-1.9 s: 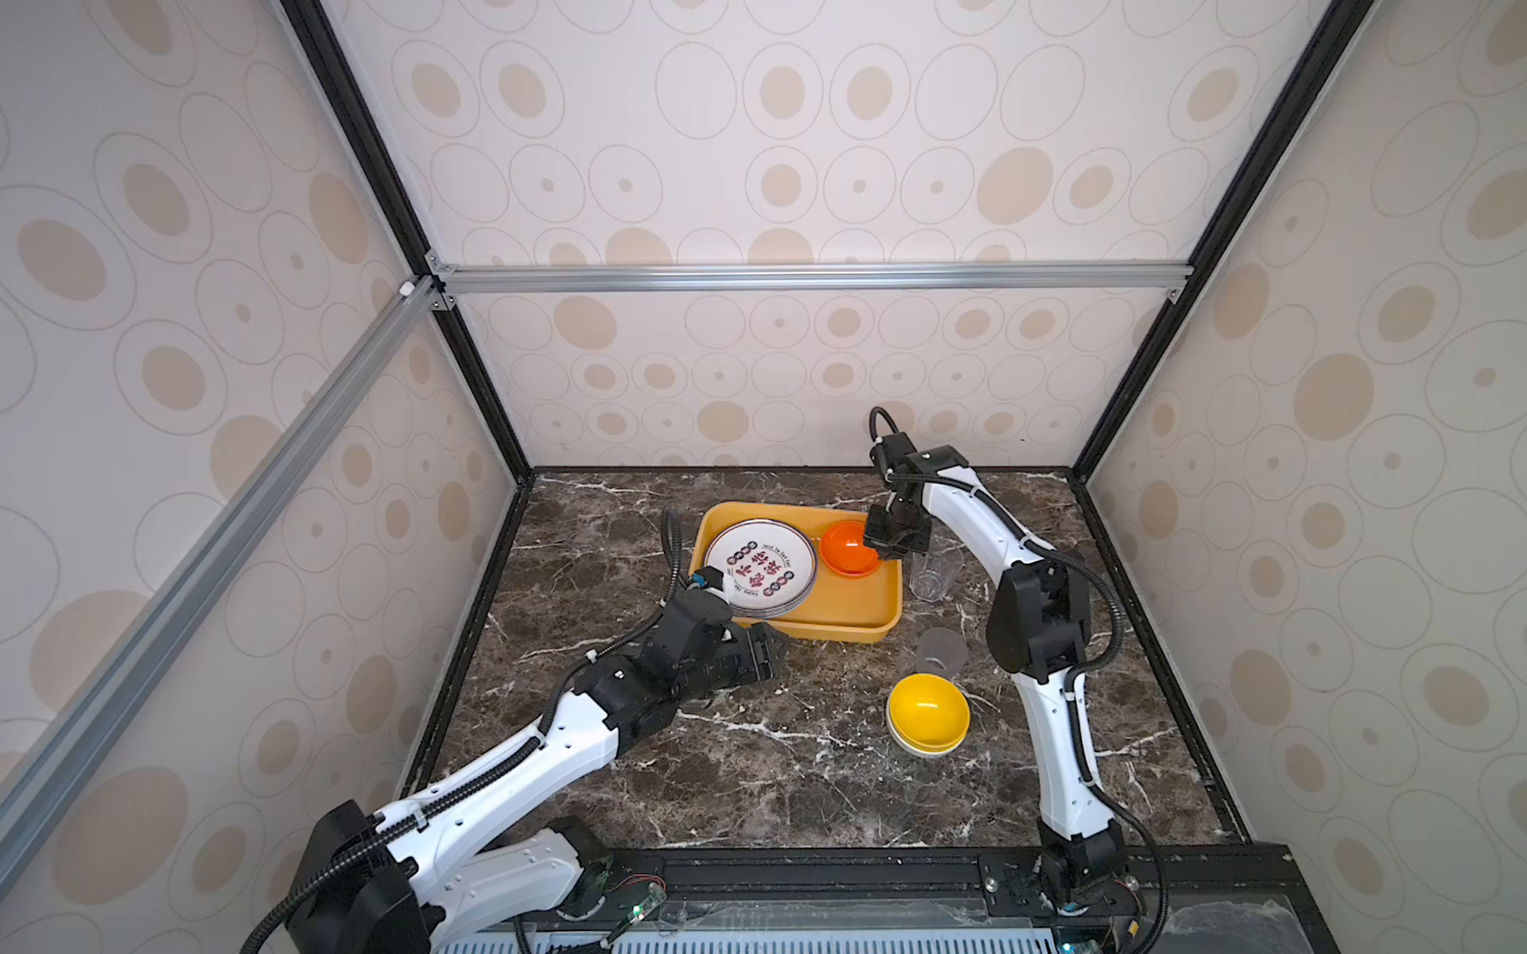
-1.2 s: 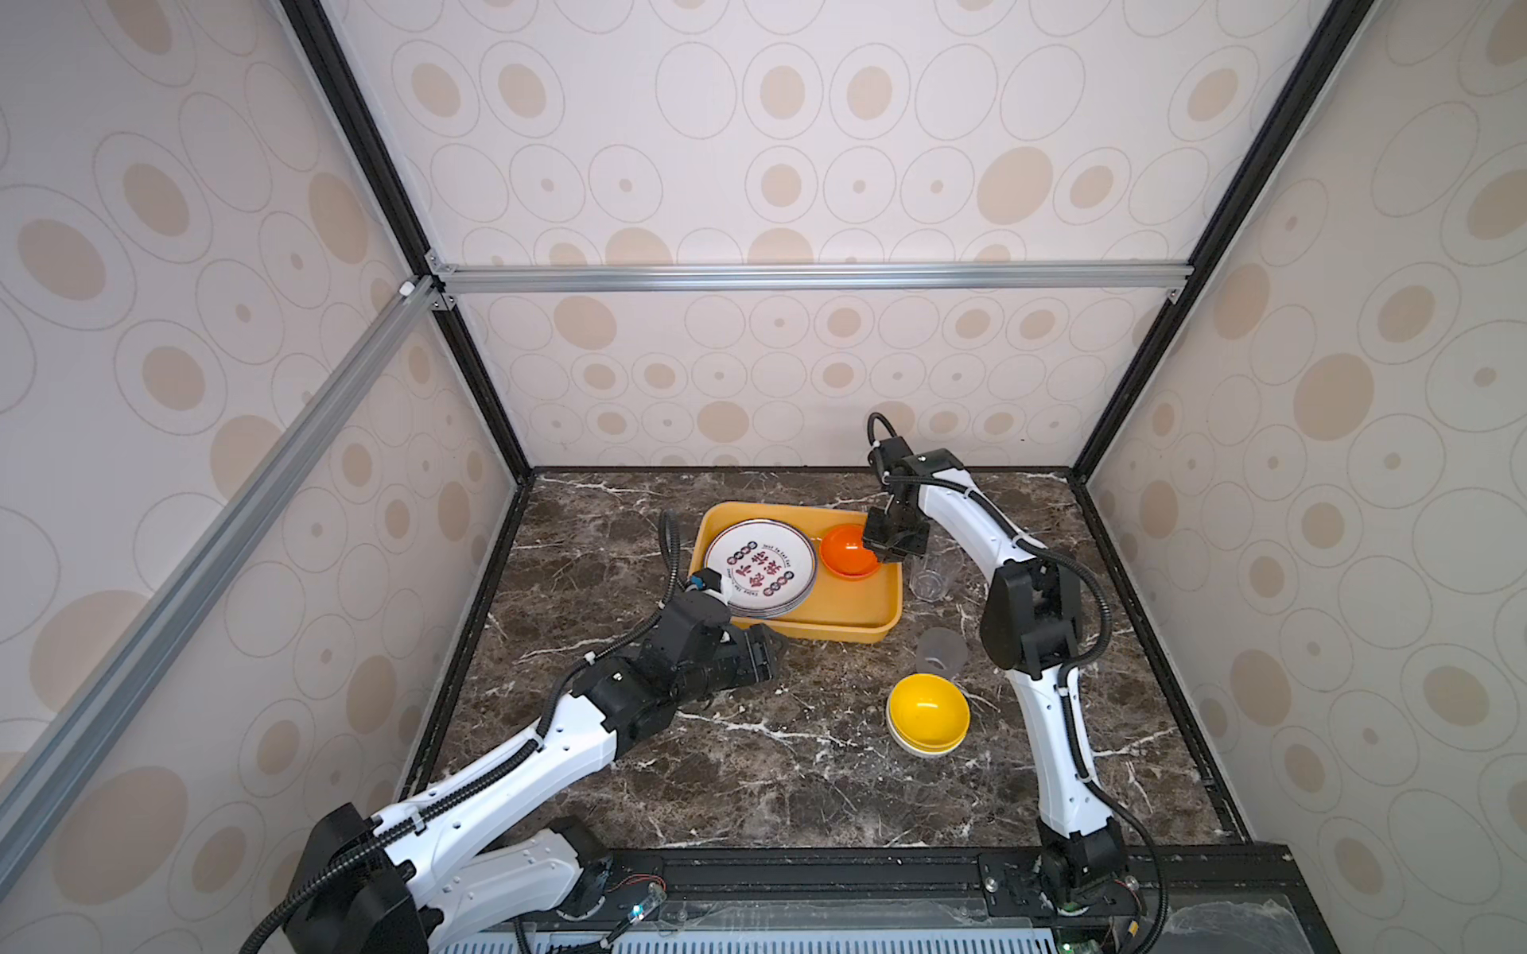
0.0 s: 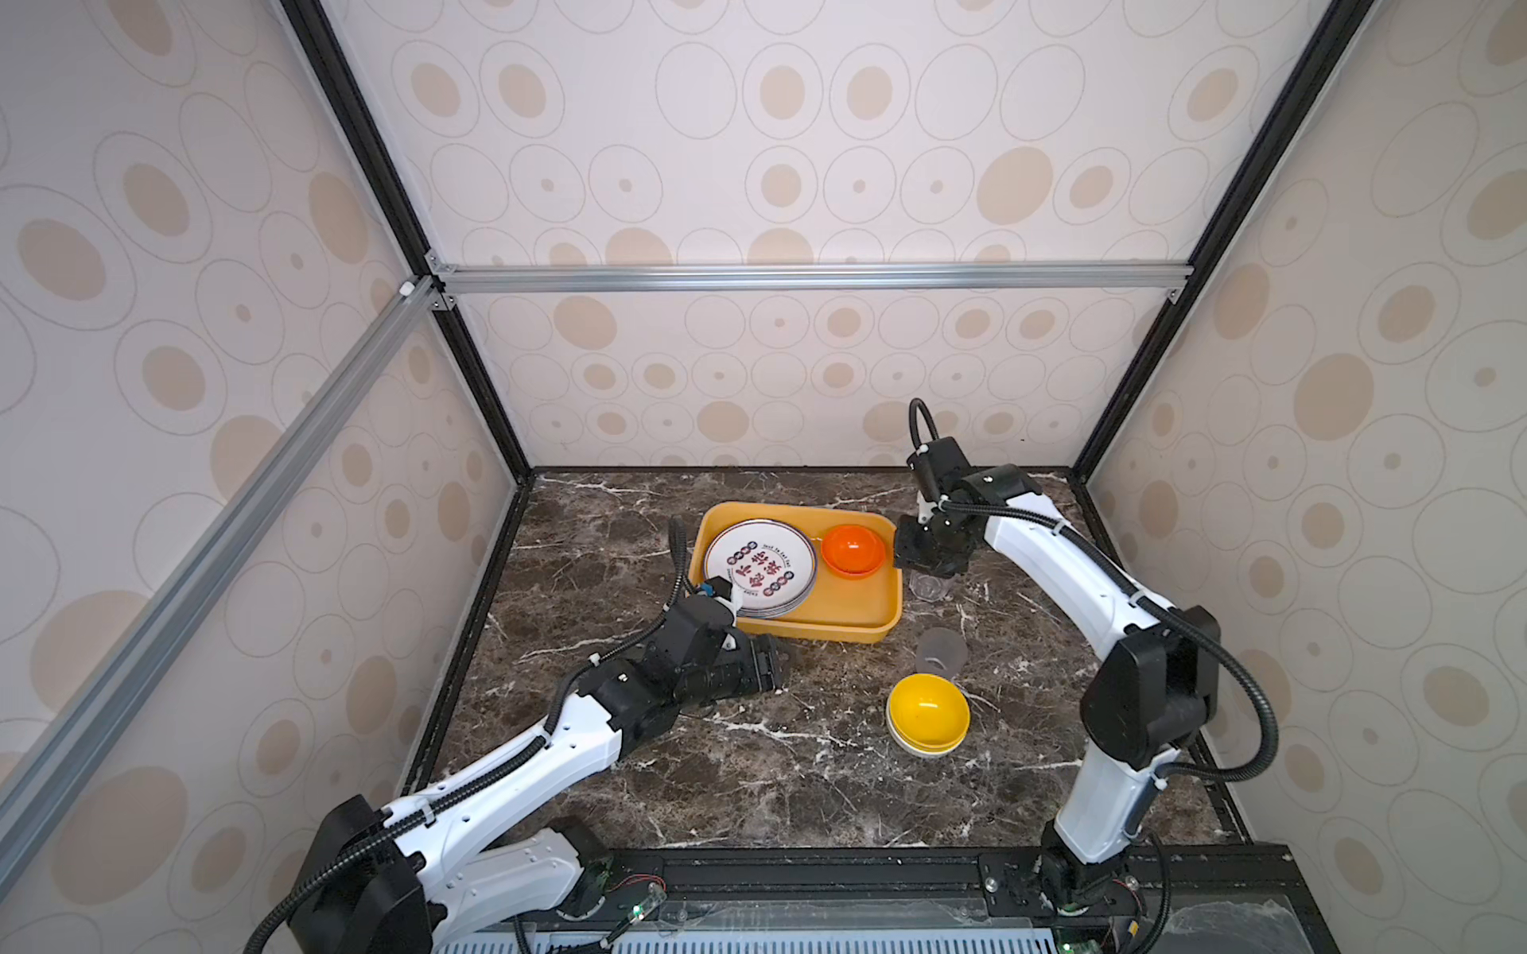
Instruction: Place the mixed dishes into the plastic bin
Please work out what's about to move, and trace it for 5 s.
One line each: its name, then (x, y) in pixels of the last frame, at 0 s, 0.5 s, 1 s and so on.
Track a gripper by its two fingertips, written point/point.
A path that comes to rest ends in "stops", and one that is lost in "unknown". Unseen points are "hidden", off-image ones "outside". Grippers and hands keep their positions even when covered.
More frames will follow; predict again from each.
yellow bowl: (928, 711) (928, 711) (928, 711) (928, 711) (928, 711) (928, 711) (928, 710) (928, 696) (922, 652) (896, 598) (871, 547)
robot's left gripper: (756, 663)/(793, 655) (802, 662)/(840, 664) (836, 667)/(875, 677) (839, 671)/(878, 683) (838, 670)/(877, 682) (838, 670)/(876, 681) (837, 670)/(876, 681) (830, 666)/(871, 676) (785, 649)/(826, 649) (755, 641)/(793, 634) (749, 642)/(787, 633)
robot's right gripper: (893, 560)/(915, 566) (933, 622)/(958, 628) (961, 694)/(982, 701) (963, 717)/(980, 723) (957, 720)/(973, 727) (957, 721)/(966, 725) (960, 723)/(962, 724) (962, 708)/(964, 708) (956, 663)/(958, 664) (928, 603)/(929, 604) (899, 550)/(900, 551)

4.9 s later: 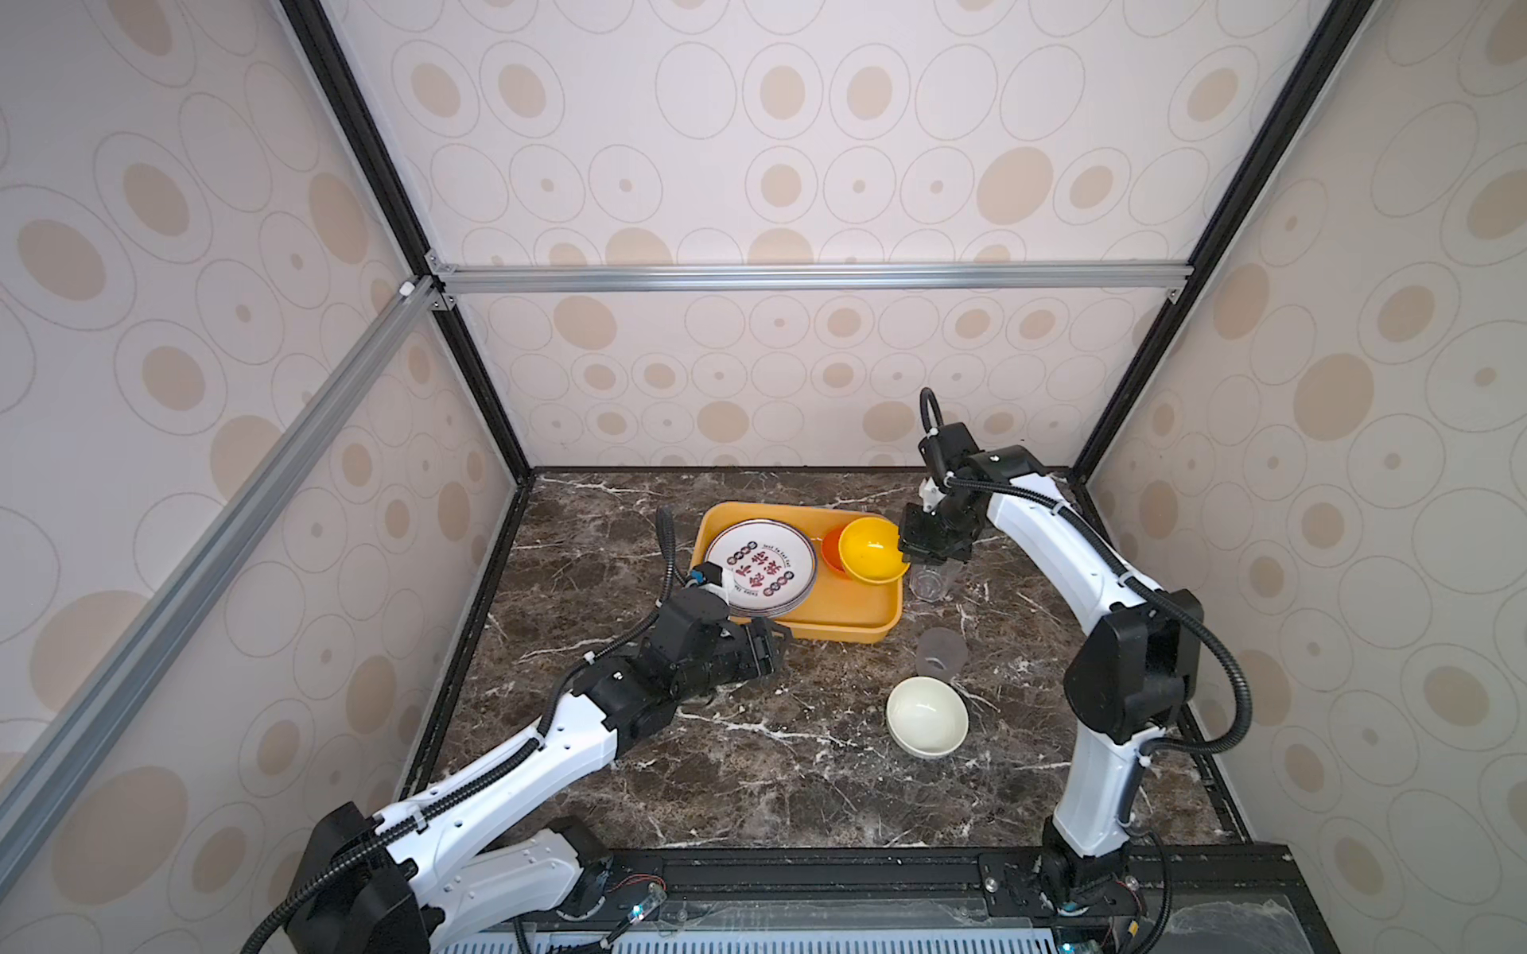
robot's left gripper: (750, 641)/(788, 632) (746, 643)/(784, 633) (744, 646)/(782, 635) (744, 647)/(782, 635) (743, 649)/(781, 637) (748, 654)/(785, 643) (771, 666)/(808, 657) (815, 666)/(853, 666) (833, 675)/(871, 681) stops
robot's right gripper: (904, 557)/(906, 557) (884, 538)/(886, 538) (880, 546)/(881, 547) (878, 551)/(879, 551) (874, 549)/(882, 552) (882, 540)/(895, 545) (904, 578)/(923, 585) (933, 648)/(957, 656) (951, 709)/(977, 719) (952, 725)/(973, 734) (954, 733)/(962, 736)

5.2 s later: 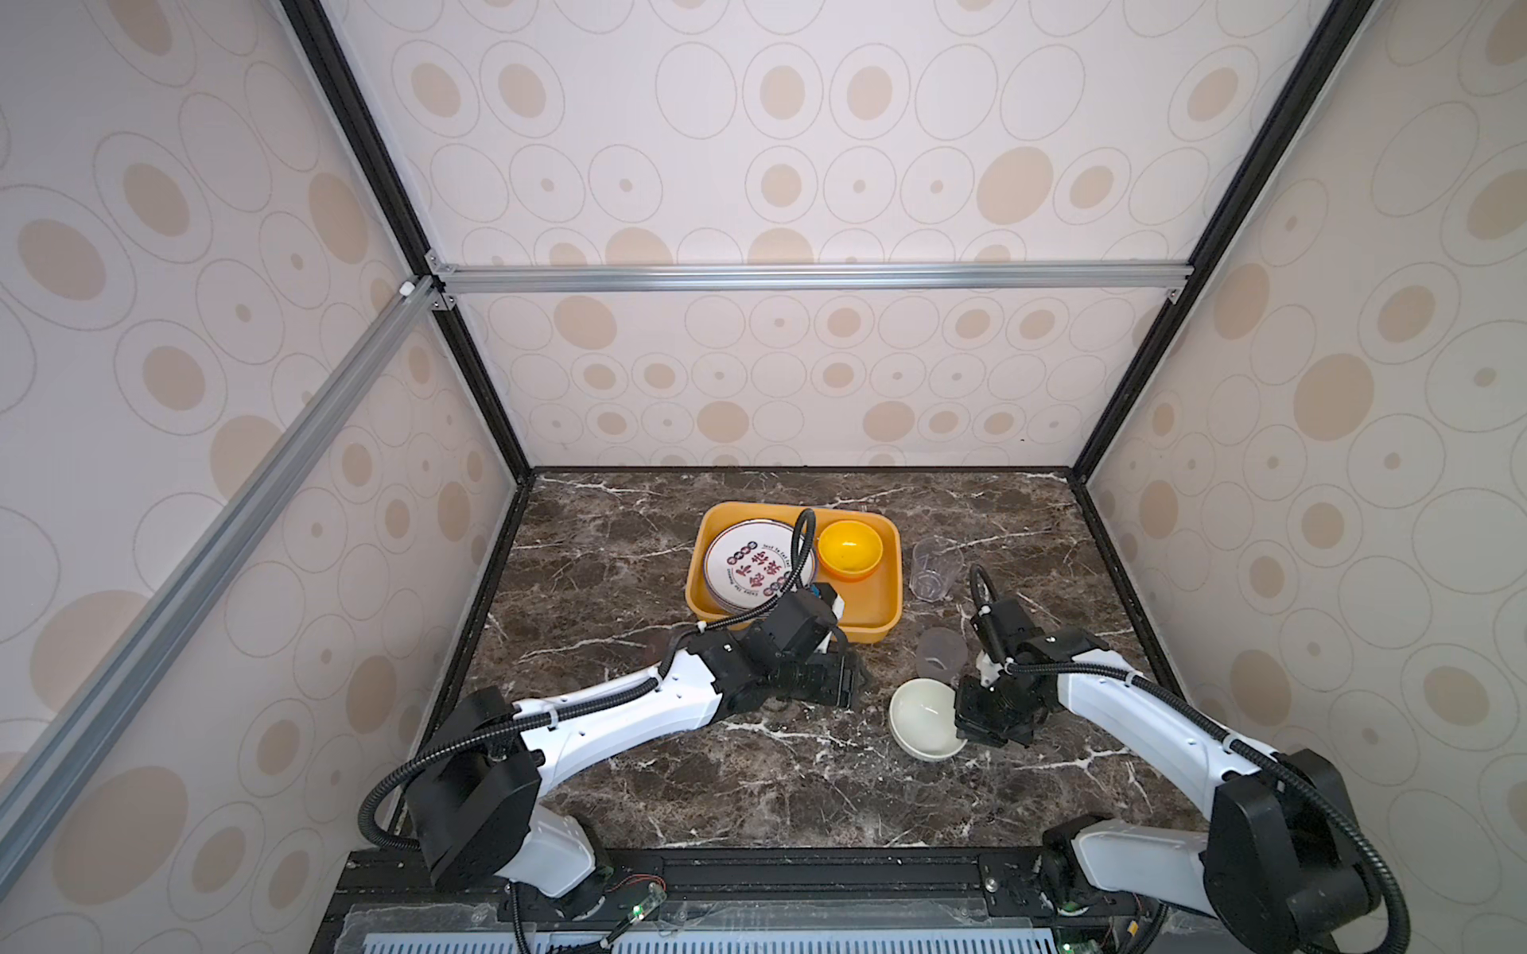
white bowl: (928, 720) (935, 718) (926, 676) (906, 615) (878, 573) (858, 548) stops
robot's left gripper: (832, 677)/(870, 684) (825, 676)/(864, 682) (795, 663)/(833, 662) (772, 653)/(808, 647) (748, 641)/(783, 630) (740, 649)/(775, 636) stops
robot's right gripper: (956, 733)/(961, 735) (965, 735)/(968, 736) (956, 688)/(959, 689) (936, 625)/(938, 625) (907, 579)/(909, 580) (885, 553)/(888, 553) (878, 543)/(880, 543) (879, 543)/(881, 544) (876, 544)/(879, 545) (872, 539)/(882, 542) (893, 537)/(909, 540)

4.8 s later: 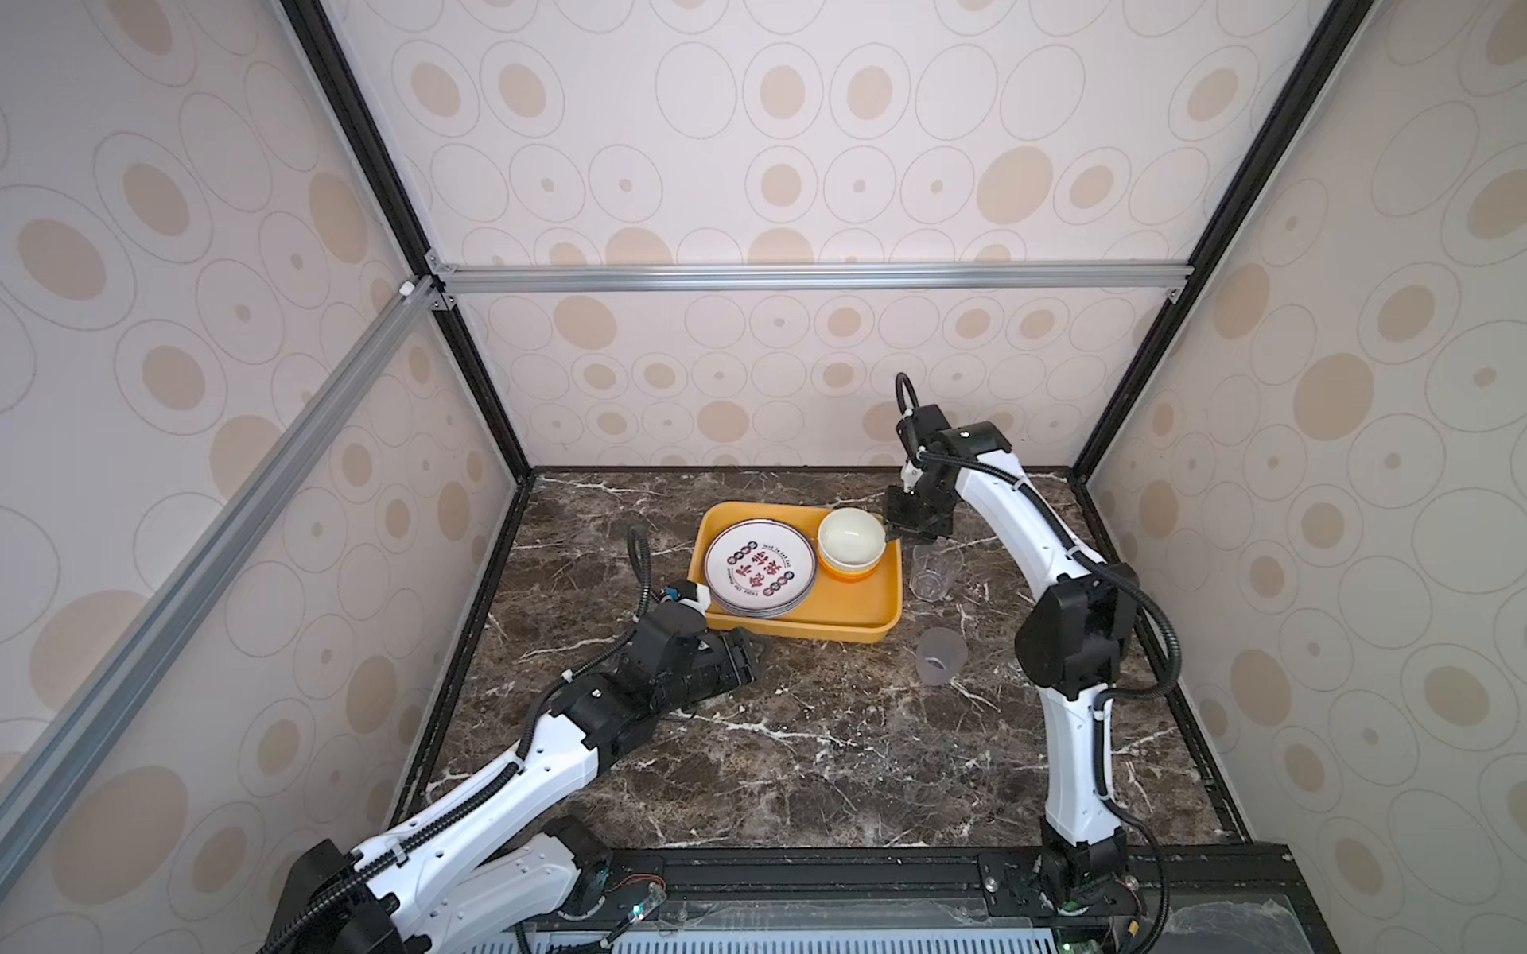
clear plastic cup: (931, 575) (931, 575) (931, 575) (931, 575) (931, 575) (931, 573) (935, 567) (936, 557) (920, 556) (884, 579) (870, 590)
robot's left gripper: (734, 658)/(768, 644) (748, 658)/(783, 648) (770, 654)/(806, 646) (793, 653)/(829, 647) (801, 645)/(838, 640) (801, 645)/(838, 640) (794, 654)/(831, 649) (783, 652)/(820, 646) (768, 649)/(804, 641) stops
robot's right gripper: (884, 536)/(899, 539) (909, 565)/(928, 570) (950, 590)/(975, 599) (960, 564)/(981, 575) (952, 556)/(968, 565) (952, 563)/(960, 568) (958, 570)/(960, 571) (970, 553)/(972, 554) (947, 560)/(949, 561) (910, 575)/(912, 576) (894, 586)/(896, 586)

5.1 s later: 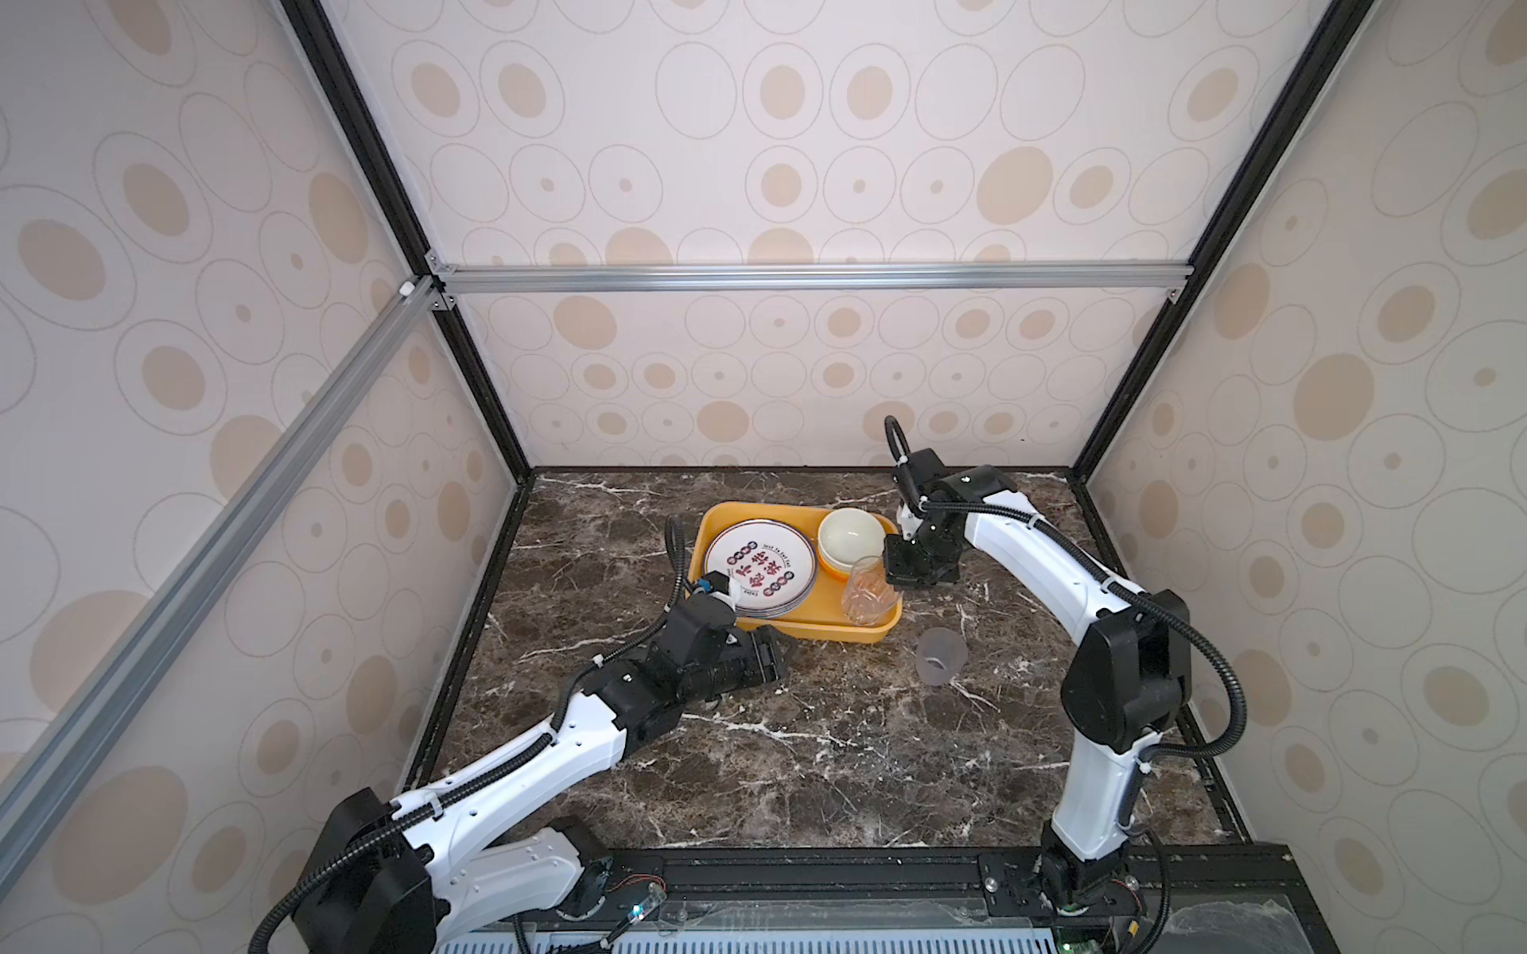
robot's left gripper: (758, 653)/(793, 643) (756, 653)/(792, 643) (755, 653)/(791, 643) (754, 657)/(789, 647) (754, 658)/(789, 648) (752, 660)/(788, 649) (782, 670)/(819, 668) (829, 673)/(868, 678) stops
robot's right gripper: (894, 586)/(896, 586) (889, 588)/(891, 588) (881, 587)/(882, 587) (877, 591)/(880, 591) (872, 584)/(882, 584) (883, 579)/(898, 580) (914, 609)/(937, 611) (965, 648)/(992, 658) (955, 650)/(974, 659) (954, 662)/(966, 668) (959, 666)/(962, 667)

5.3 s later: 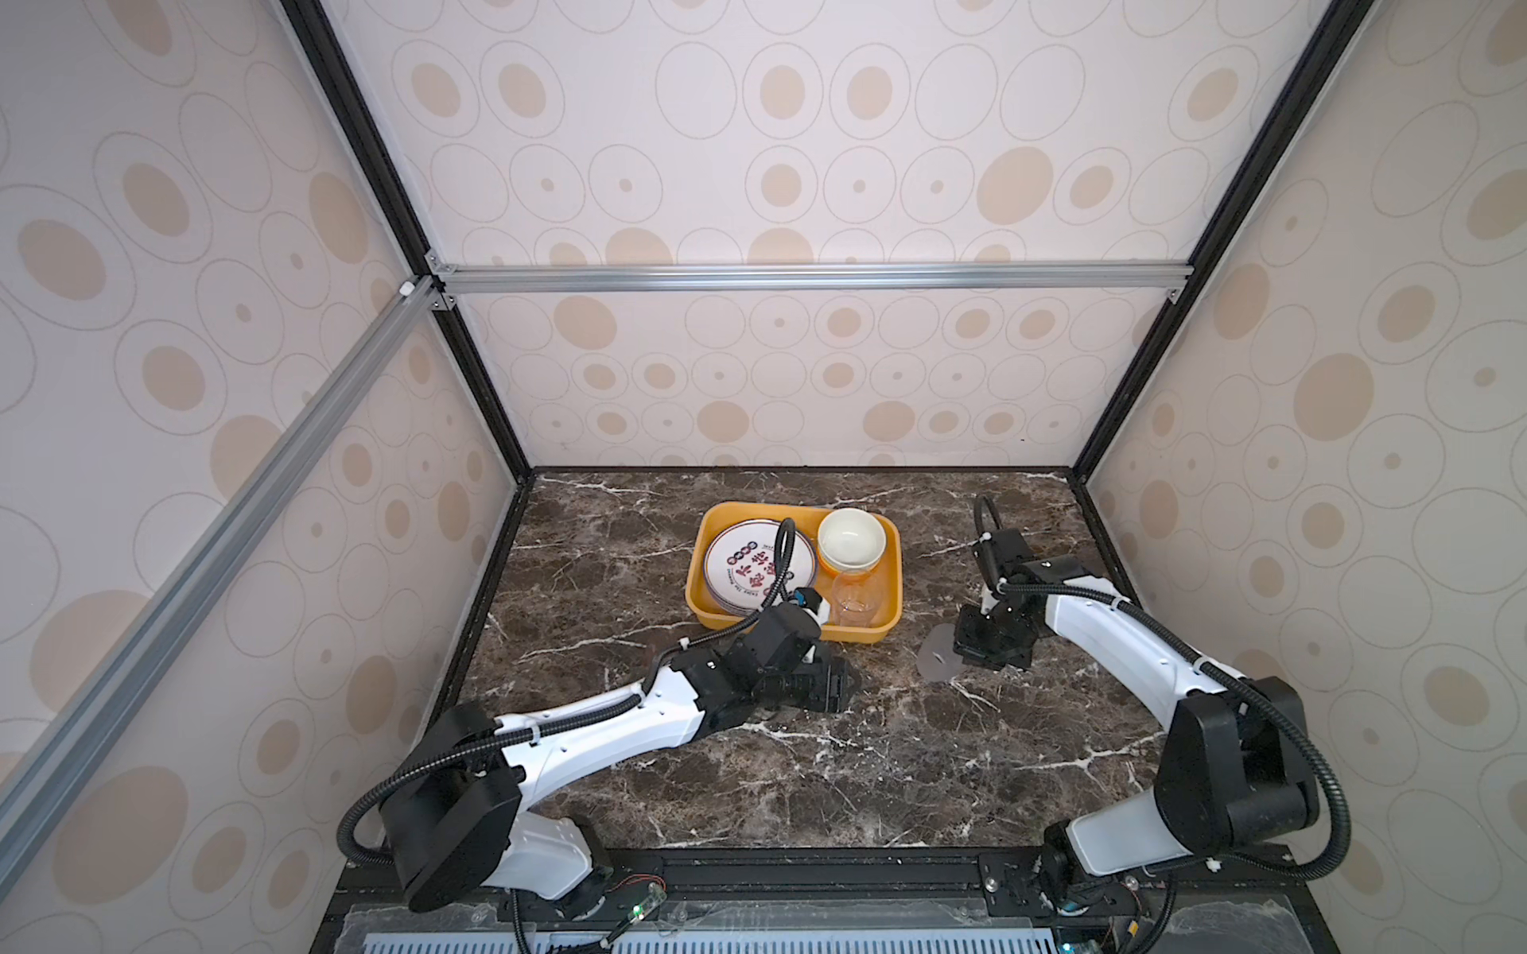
frosted grey cup: (940, 653) (921, 622) (898, 595) (878, 582) (863, 580) (856, 590) stops
robot's left gripper: (819, 674)/(858, 679) (773, 659)/(811, 655) (750, 645)/(786, 637) (744, 644)/(781, 635) (740, 646)/(776, 636) (739, 650)/(775, 640) (737, 651)/(772, 641) (735, 654)/(771, 643) (735, 654)/(770, 643) (713, 653)/(750, 640) (662, 652)/(702, 635)
robot's right gripper: (964, 660)/(966, 660) (944, 626)/(946, 627) (920, 597)/(922, 598) (894, 567)/(896, 567) (884, 573)/(886, 573) (879, 580)/(881, 580) (874, 584)/(876, 584) (873, 584)/(877, 584) (870, 584)/(879, 584) (876, 570)/(890, 570) (851, 594)/(871, 595)

